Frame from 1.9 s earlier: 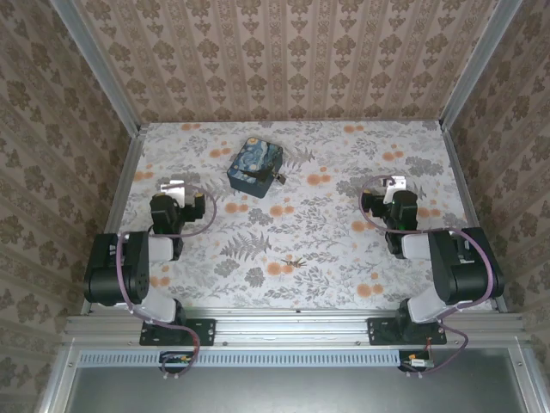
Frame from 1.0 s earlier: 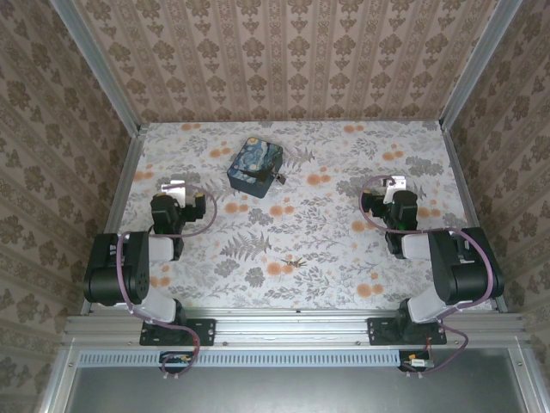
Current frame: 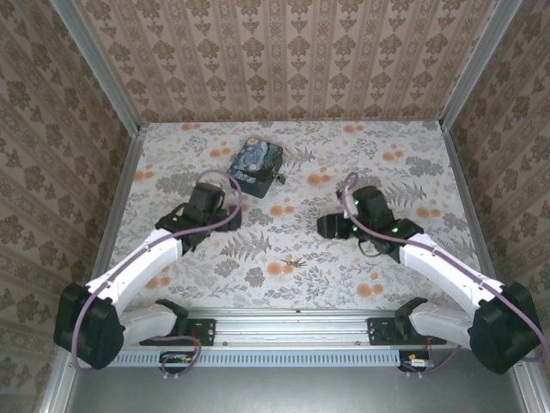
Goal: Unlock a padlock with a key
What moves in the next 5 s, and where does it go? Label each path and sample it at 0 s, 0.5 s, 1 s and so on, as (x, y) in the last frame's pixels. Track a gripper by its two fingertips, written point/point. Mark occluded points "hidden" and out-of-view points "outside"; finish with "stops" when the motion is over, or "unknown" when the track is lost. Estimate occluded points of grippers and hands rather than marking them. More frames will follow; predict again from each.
keys on a ring: (293, 262) (293, 262) (293, 262) hidden hidden hidden hidden (288, 256) (287, 252) (286, 246) (286, 242)
robot's left gripper: (203, 212)/(233, 212) (219, 247)/(247, 244) (214, 245)/(240, 241) (213, 245)/(239, 240) (217, 248)/(243, 245) (216, 244)/(243, 240) (241, 244)/(261, 241) (274, 236)/(280, 234) (280, 235)/(283, 233) stops
robot's right gripper: (318, 223)/(335, 220) (289, 257)/(299, 252) (284, 260)/(292, 254) (285, 265)/(293, 259) (287, 265)/(294, 259) (291, 261)/(293, 259) (296, 260)/(296, 260) (286, 250)/(287, 250) (284, 244)/(284, 244) (283, 240)/(283, 240) (284, 238)/(288, 237)

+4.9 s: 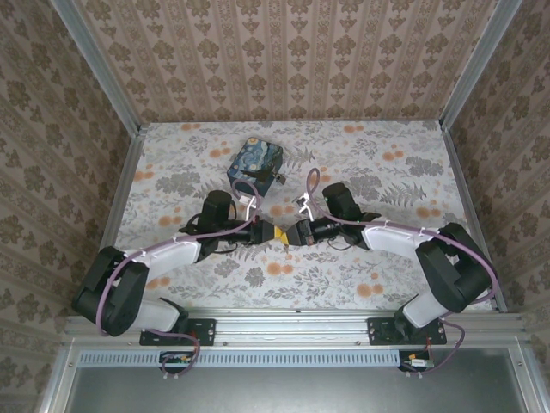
keys on a ring: (286, 244) (284, 235) (282, 233) (281, 233) (279, 232) (285, 232) (310, 220) (329, 210) stops
robot's left gripper: (282, 233)/(282, 233) (280, 227)/(280, 227) (279, 223)/(279, 223) (279, 223)/(279, 223) (279, 221)/(279, 221) (269, 226)/(276, 220) (265, 212)/(281, 203) (280, 201)/(295, 190) (277, 188)/(290, 176) (278, 179)/(286, 171) (274, 187)/(278, 184)
robot's right gripper: (282, 239)/(284, 239) (287, 232)/(290, 232) (284, 232)/(286, 231) (282, 232)/(283, 232) (280, 232)/(281, 231) (283, 232)/(283, 232) (315, 219)/(315, 219) (334, 209)/(334, 209) stops

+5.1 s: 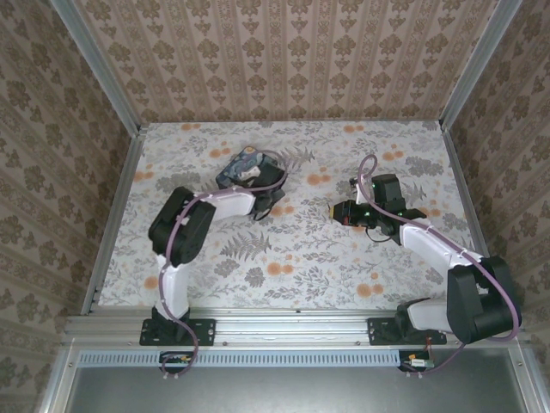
blue painted tin box: (246, 172) (264, 176) (277, 180) (287, 183) (290, 183) (290, 183) (289, 186) (279, 200) (275, 214) (271, 217) (268, 218)
small metal padlock: hidden hidden (280, 183) (285, 178) (285, 177) (285, 177) (284, 180) (277, 193) (274, 217) (275, 209) (274, 207)
keys on a ring: (330, 210) (315, 227) (304, 224) (298, 217) (300, 213) (299, 209) (301, 206) (315, 206) stops
robot's left gripper: (269, 195)/(273, 191) (280, 202)/(283, 200) (290, 195)/(291, 194) (293, 193)/(294, 191) (293, 192)/(294, 190) (295, 193)/(295, 191) (293, 196)/(293, 194) (285, 210)/(286, 208) (280, 220)/(282, 217) (277, 213)/(281, 202) (266, 210)/(275, 199)
robot's right gripper: (331, 212)/(331, 212) (317, 224)/(317, 224) (304, 222)/(304, 222) (300, 215)/(300, 215) (301, 213)/(301, 213) (300, 206)/(300, 206) (302, 208)/(302, 208) (318, 207)/(318, 207) (323, 208)/(323, 208) (322, 206)/(322, 206) (319, 204)/(319, 204)

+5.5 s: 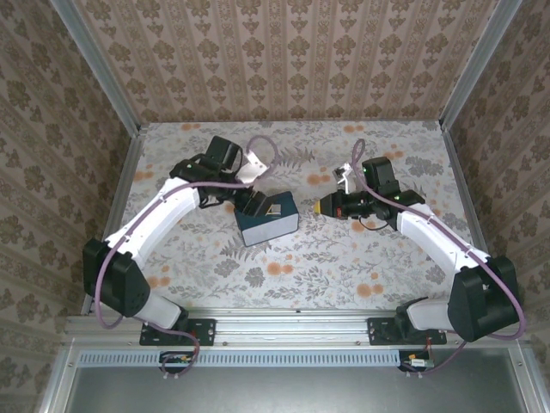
blue painted tin box: (266, 219) (266, 219) (266, 219) (266, 219) (269, 218) (274, 215) (280, 216) (282, 218) stops
small metal padlock: (273, 209) (272, 209) (272, 208) (274, 208) (278, 207) (285, 207) (290, 212) (289, 218) (291, 220) (294, 221) (296, 221)
keys on a ring: (315, 208) (311, 213) (309, 215) (308, 215) (307, 217) (307, 219) (307, 222) stops
robot's left gripper: (257, 195)/(270, 206) (273, 194)/(275, 214) (277, 202)/(277, 220) (279, 205)/(279, 218) (281, 205)/(280, 213) (291, 199)/(289, 206) (294, 210)/(290, 217) (296, 213)/(292, 221) (299, 217)/(295, 224) stops
robot's right gripper: (316, 208)/(316, 208) (314, 215)/(314, 215) (312, 217)/(312, 217) (311, 217)/(311, 217) (310, 219)/(310, 219) (306, 217)/(306, 217) (309, 221)/(309, 221) (307, 223)/(307, 223) (308, 228)/(308, 228) (308, 228)/(308, 228) (306, 222)/(306, 222)

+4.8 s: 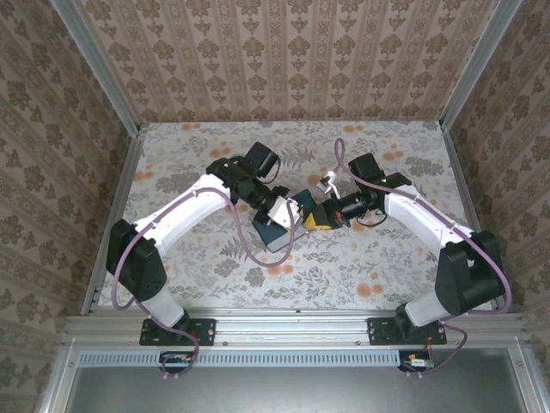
small metal padlock: (297, 222) (295, 219) (291, 217) (292, 213) (292, 210) stops
keys on a ring: (304, 227) (304, 223) (302, 220) (307, 213) (309, 208) (306, 208) (304, 208) (302, 208) (298, 209) stops
robot's left gripper: (300, 219)/(296, 226) (301, 214)/(298, 222) (298, 211)/(295, 218) (302, 208)/(300, 216) (297, 206)/(295, 213) (297, 207)/(296, 214) (297, 206)/(295, 213) stops
robot's right gripper: (307, 224)/(307, 224) (304, 220)/(304, 220) (300, 215)/(300, 215) (306, 208)/(310, 211) (316, 201)/(320, 197) (305, 212)/(308, 202) (303, 211)/(304, 202) (302, 209)/(303, 205) (300, 205)/(300, 205) (297, 205)/(297, 205) (301, 200)/(303, 203)

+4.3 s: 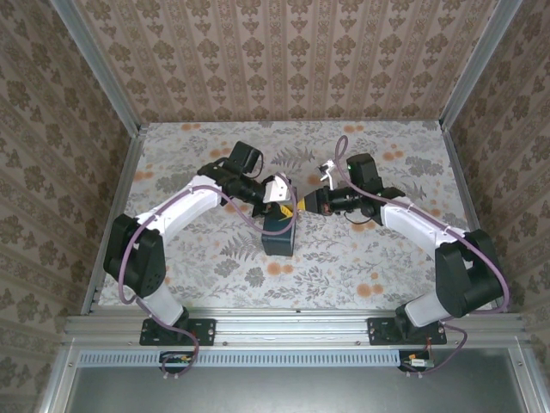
robot's right gripper: (298, 206)/(298, 206) (296, 205)/(296, 205) (309, 202)/(313, 205) (313, 209)/(317, 200) (306, 208)/(309, 197) (302, 212)/(304, 201) (299, 212)/(301, 203) (299, 210)/(300, 203) (299, 207)/(299, 206) (297, 206)/(297, 206) (295, 214)/(296, 207)

